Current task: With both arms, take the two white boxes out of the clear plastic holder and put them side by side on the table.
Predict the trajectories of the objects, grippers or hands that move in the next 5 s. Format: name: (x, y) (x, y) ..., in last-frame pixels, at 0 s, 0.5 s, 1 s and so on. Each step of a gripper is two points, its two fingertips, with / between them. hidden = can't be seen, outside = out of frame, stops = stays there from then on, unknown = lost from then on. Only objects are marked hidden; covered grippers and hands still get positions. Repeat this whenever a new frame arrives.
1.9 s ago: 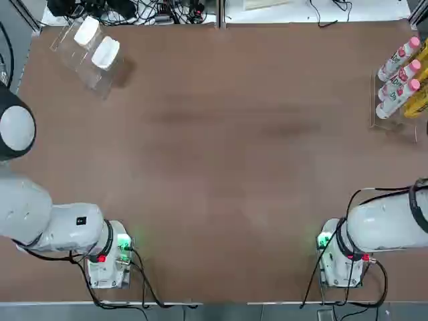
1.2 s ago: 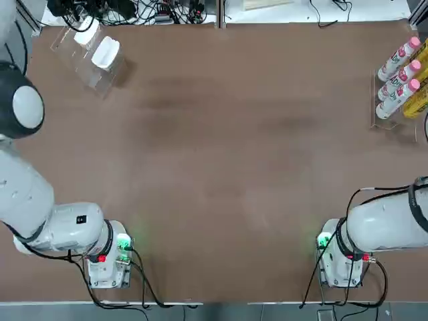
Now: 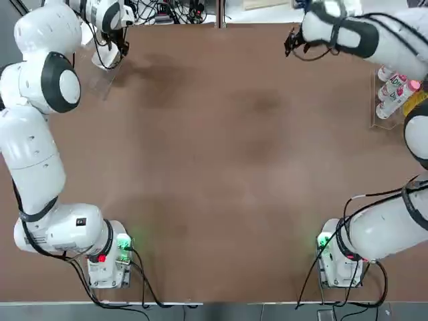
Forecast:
wide white box: (106, 53) (106, 53) (123, 56) (158, 77) (205, 108) (226, 121) (232, 120) stops
left gripper: (109, 49)/(124, 56) (109, 51)/(121, 56) (126, 52)/(138, 57) (159, 70)/(171, 75) (203, 99)/(216, 103) (207, 94)/(223, 96) (185, 66)/(205, 66) (136, 44)/(156, 48) (91, 31)/(110, 39) (79, 34)/(95, 41) (82, 36)/(93, 41)
right gripper: (287, 56)/(304, 54) (280, 70)/(296, 67) (280, 71)/(296, 67) (277, 74)/(292, 71) (271, 79)/(286, 77) (265, 83)/(280, 81) (260, 85)/(275, 84) (248, 96)/(261, 99) (236, 108)/(247, 114) (234, 114)/(244, 120) (235, 116)/(245, 121)

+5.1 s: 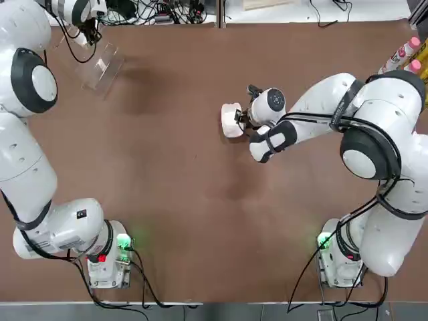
wide white box: (233, 120) (234, 117) (237, 112) (255, 84) (268, 61) (278, 51) (277, 53) (270, 62) (267, 66) (266, 68) (265, 70)
narrow white box: (86, 31) (97, 33) (125, 38) (164, 61) (207, 96) (224, 110) (229, 113) stops
left gripper: (83, 36)/(93, 41) (95, 36)/(105, 41) (123, 38)/(134, 43) (162, 57)/(173, 61) (205, 92)/(217, 96) (220, 107)/(233, 111) (209, 93)/(224, 94) (184, 62)/(205, 59) (146, 30)/(168, 28) (111, 23)/(133, 22) (93, 22)/(114, 23)
right gripper: (235, 116)/(245, 121) (237, 114)/(246, 119) (240, 109)/(248, 115) (257, 77)/(265, 84) (274, 56)/(278, 66) (281, 47)/(285, 58) (279, 49)/(281, 62) (272, 55)/(272, 71) (268, 58)/(268, 75) (267, 59)/(266, 78) (266, 59)/(266, 80)

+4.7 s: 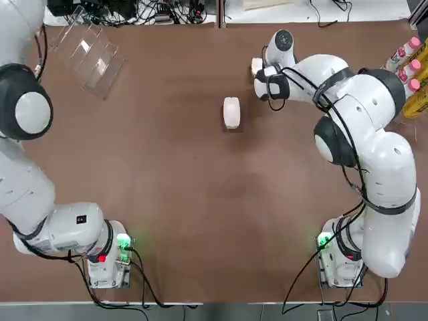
narrow white box: (231, 112) (231, 112) (231, 112) (231, 112) (231, 112) (231, 112) (231, 112) (232, 112) (233, 112) (234, 104) (248, 76)
left gripper: (99, 22)/(120, 22) (89, 22)/(110, 23) (81, 23)/(103, 24) (84, 25)/(106, 26) (86, 27)/(109, 28) (88, 31)/(110, 31) (89, 35)/(112, 35) stops
right gripper: (266, 60)/(265, 80) (267, 58)/(266, 80) (264, 59)/(265, 81) (251, 68)/(260, 83) (238, 78)/(254, 86) (233, 91)/(248, 98) (227, 104)/(242, 111) (228, 106)/(242, 112) (228, 108)/(240, 112) (231, 97)/(242, 103) (249, 70)/(255, 80)

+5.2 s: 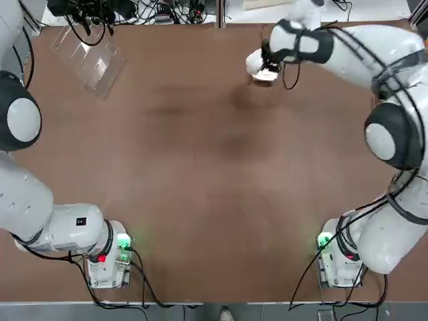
narrow white box: (257, 62) (278, 64) (298, 66) (300, 70) (297, 71) hidden hidden hidden hidden hidden hidden
left gripper: (89, 35)/(112, 35) (89, 35)/(112, 35) (89, 35)/(112, 35) (90, 36)/(112, 35) (90, 36)/(112, 35) (90, 36)/(112, 35) (90, 36)/(112, 35) (90, 34)/(112, 34) (90, 33)/(112, 33) (83, 28)/(106, 28) (75, 23)/(98, 22)
right gripper: (260, 56)/(263, 68) (281, 57)/(282, 71) (301, 58)/(300, 74) (302, 62)/(300, 78) (298, 64)/(297, 79) (295, 64)/(293, 80) (293, 65)/(292, 81) (293, 63)/(292, 82) (293, 62)/(292, 83) (291, 52)/(293, 73) (289, 41)/(295, 62)

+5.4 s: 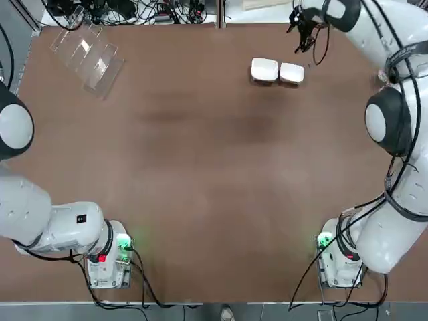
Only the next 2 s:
left gripper: (69, 18)/(92, 17) (62, 16)/(85, 14) (56, 13)/(79, 10) stops
right gripper: (288, 32)/(296, 52) (298, 33)/(311, 49) (321, 24)/(338, 34) (345, 4)/(364, 11) outside

